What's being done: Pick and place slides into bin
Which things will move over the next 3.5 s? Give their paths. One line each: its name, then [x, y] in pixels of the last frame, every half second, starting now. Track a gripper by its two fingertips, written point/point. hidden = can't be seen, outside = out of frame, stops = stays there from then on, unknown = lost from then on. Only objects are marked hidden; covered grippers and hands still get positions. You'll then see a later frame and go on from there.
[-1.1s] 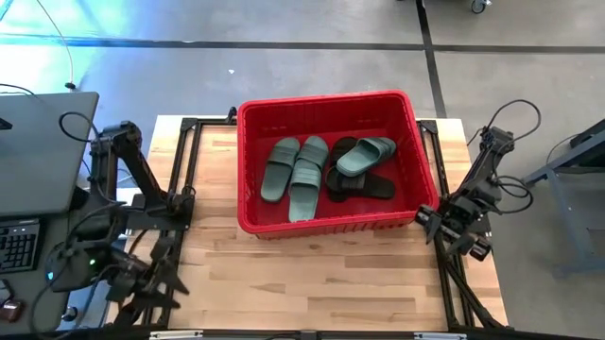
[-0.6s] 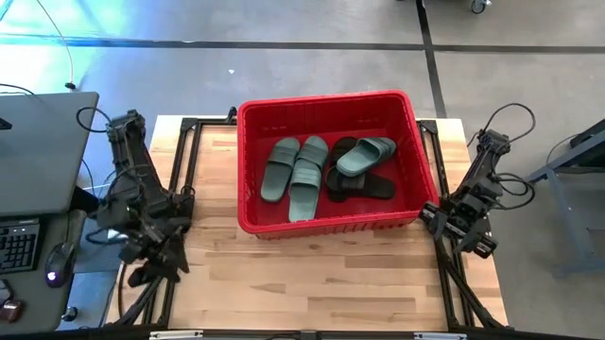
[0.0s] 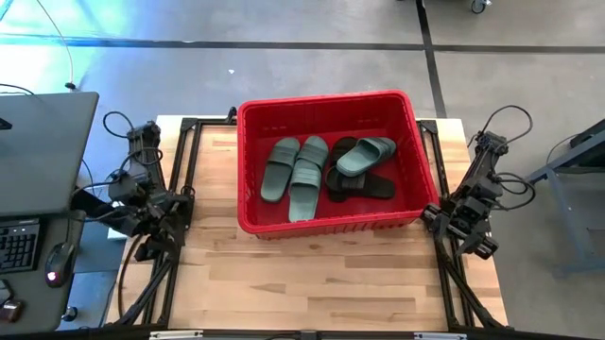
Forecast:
left gripper: [174, 257]/[182, 246] [178, 251]/[186, 239] [181, 246]/[189, 234] stops

